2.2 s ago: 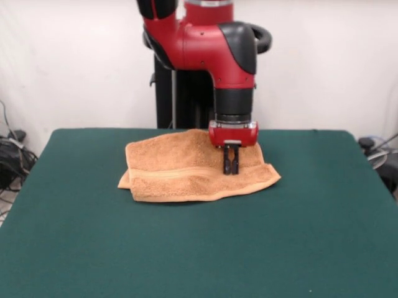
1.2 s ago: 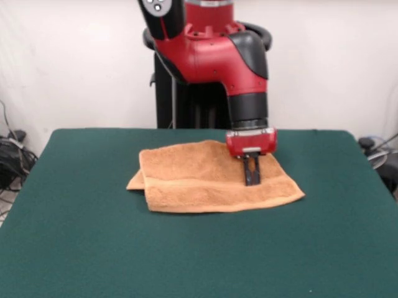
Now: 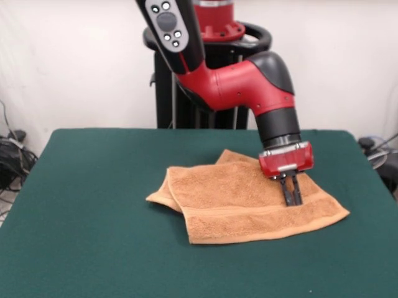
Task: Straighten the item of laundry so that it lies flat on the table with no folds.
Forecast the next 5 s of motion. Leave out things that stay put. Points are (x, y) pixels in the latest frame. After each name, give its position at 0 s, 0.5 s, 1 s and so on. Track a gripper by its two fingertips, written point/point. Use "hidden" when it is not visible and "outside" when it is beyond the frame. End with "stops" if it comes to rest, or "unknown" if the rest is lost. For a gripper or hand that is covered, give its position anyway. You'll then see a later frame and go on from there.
orange towel: (246, 200) (252, 203) (257, 208) (263, 213) (266, 215) (267, 216) (270, 217) (271, 217) (275, 219) (280, 221) (280, 221)
black two-finger gripper: (290, 206)/(298, 204) (298, 208)/(307, 207) (308, 211)/(318, 209) (319, 213)/(328, 211) (324, 215)/(334, 213) (327, 215)/(336, 213) (332, 215)/(341, 213) (336, 216)/(346, 214) (344, 223)/(354, 221) (353, 230)/(363, 228) (353, 230)/(363, 228)

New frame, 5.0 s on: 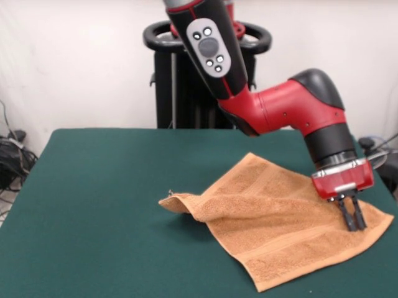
black two-finger gripper: (353, 230)/(363, 228) (351, 229)/(361, 227) (335, 204)/(345, 202) (317, 170)/(327, 169) (291, 142)/(300, 142) (261, 127)/(269, 127) (233, 123)/(240, 123) (241, 132)/(249, 132) (246, 136)/(255, 135) (242, 139)/(251, 138) (240, 145)/(248, 144)

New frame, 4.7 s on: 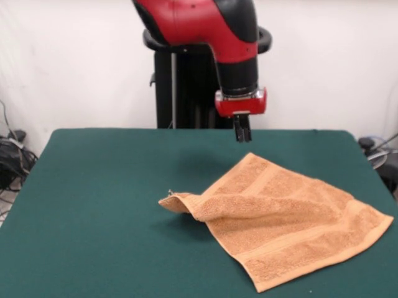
black two-finger gripper: (240, 142)/(248, 141) (240, 147)/(248, 145) (236, 152)/(244, 150) (244, 154)/(252, 151) (252, 152)/(259, 149) (257, 155)/(264, 153) (257, 160)/(265, 158) (253, 162)/(261, 160) (256, 166)/(264, 163) (255, 168)/(262, 166) (253, 168)/(261, 166)

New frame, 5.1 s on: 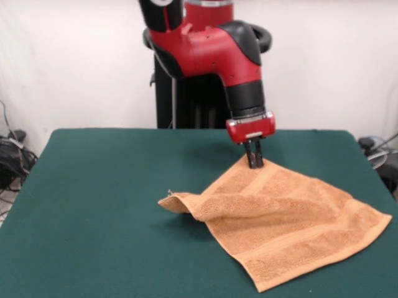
orange towel: (279, 220) (275, 219) (258, 209) stops
black two-finger gripper: (252, 168)/(261, 166) (248, 166)/(256, 166) (226, 152)/(234, 153) (211, 134)/(218, 135) (204, 127)/(211, 129) (205, 128)/(212, 129) (206, 124)/(213, 124) (212, 135)/(220, 135) (220, 148)/(229, 148) (225, 148)/(233, 147) (234, 154)/(243, 153)

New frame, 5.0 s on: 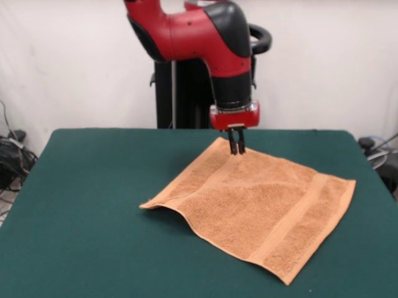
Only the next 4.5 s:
orange towel: (256, 207) (256, 207) (256, 207) (254, 206) (247, 203) (236, 192) (231, 187) stops
black two-finger gripper: (234, 154)/(243, 153) (239, 164)/(247, 163) (239, 163)/(247, 163) (236, 162)/(244, 162) (227, 160)/(235, 160) (207, 146)/(215, 147) (195, 133)/(203, 133) (198, 124)/(205, 124) (193, 84)/(201, 84) (183, 63)/(192, 63)

